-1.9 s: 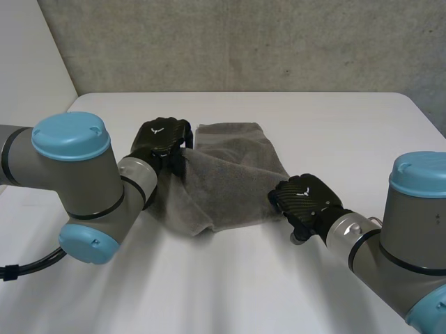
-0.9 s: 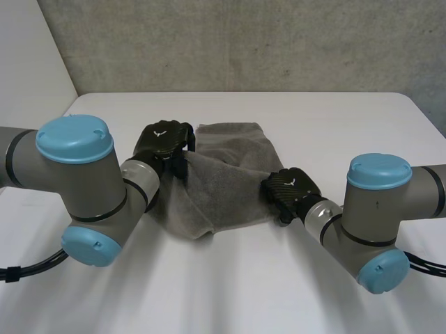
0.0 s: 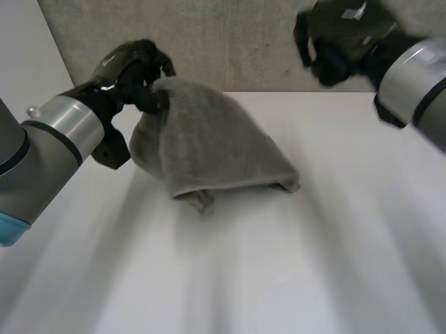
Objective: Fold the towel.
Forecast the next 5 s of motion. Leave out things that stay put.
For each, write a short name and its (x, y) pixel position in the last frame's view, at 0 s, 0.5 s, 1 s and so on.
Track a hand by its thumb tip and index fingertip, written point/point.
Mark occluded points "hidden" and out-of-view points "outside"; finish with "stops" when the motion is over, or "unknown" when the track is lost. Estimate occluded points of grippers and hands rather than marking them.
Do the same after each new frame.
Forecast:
grey towel: (208, 145) (199, 183) (197, 182) (216, 184) (235, 186) (254, 188) (237, 178) (237, 182) (239, 180) (251, 167) (243, 109)
left robot hand: (160, 110)/(171, 76) (132, 162)/(137, 143) (125, 164)/(131, 144) (134, 168)/(141, 149) (142, 172)/(151, 153) (151, 177)/(161, 158) (159, 172)/(160, 117) (195, 198)/(206, 153) (174, 189)/(185, 159) (151, 147)/(161, 121) (137, 122)/(147, 97)
right robot hand: (325, 81)/(307, 64) (286, 198)/(265, 159) (289, 200)/(267, 166) (298, 182)/(278, 153) (307, 164)/(289, 140) (316, 145)/(300, 127) (317, 146)/(304, 129) (311, 165)/(302, 149) (319, 165)/(308, 149) (352, 147)/(331, 126) (371, 136)/(344, 112)

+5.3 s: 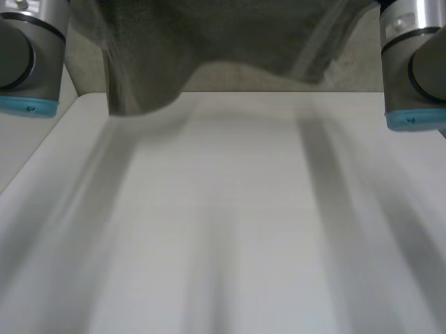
grey towel: (222, 35) (223, 146) (223, 164) (233, 165) (246, 168) (251, 166) (238, 98) (238, 139) (245, 169) (253, 189) (252, 192)
left robot hand: outside (141, 200)/(157, 175) (131, 199)/(149, 175) (113, 177)/(130, 152) (93, 148)/(109, 123) (82, 117)/(97, 92) (92, 102)/(106, 79) (88, 151)/(103, 130) (101, 163)/(115, 141) (120, 161)/(132, 137) (127, 175)/(142, 118)
right robot hand: outside (328, 216)/(309, 196) (341, 205)/(323, 182) (368, 175)/(348, 149) (397, 140)/(376, 113) (405, 105)/(384, 79) (386, 97)/(366, 71) (390, 160)/(367, 134) (381, 176)/(359, 153) (368, 177)/(348, 158) (363, 166)/(337, 118)

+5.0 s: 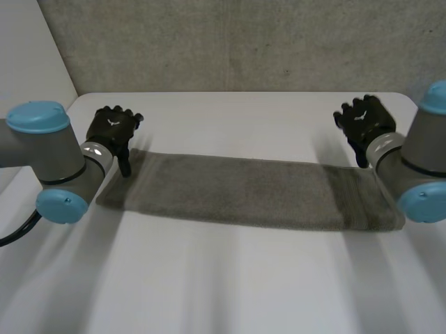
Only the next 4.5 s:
grey towel: (252, 192) (266, 191) (281, 190) (297, 197) (270, 198) (266, 198) (266, 198) (266, 198) (269, 198) (273, 197)
left robot hand: (127, 175)/(142, 118) (135, 181)/(152, 119) (143, 187)/(161, 120) (146, 171)/(164, 99) (171, 167)/(194, 92) (169, 164)/(189, 88) (161, 161)/(174, 84) (152, 157)/(160, 79) (156, 161)/(165, 83) (160, 165)/(171, 88)
right robot hand: (363, 166)/(337, 118) (395, 181)/(374, 142) (427, 197)/(410, 166) (361, 146)/(341, 121) (260, 188)/(229, 150) (252, 196)/(223, 154) (253, 193)/(227, 149) (254, 189)/(232, 145) (297, 199)/(278, 160) (339, 208)/(324, 175)

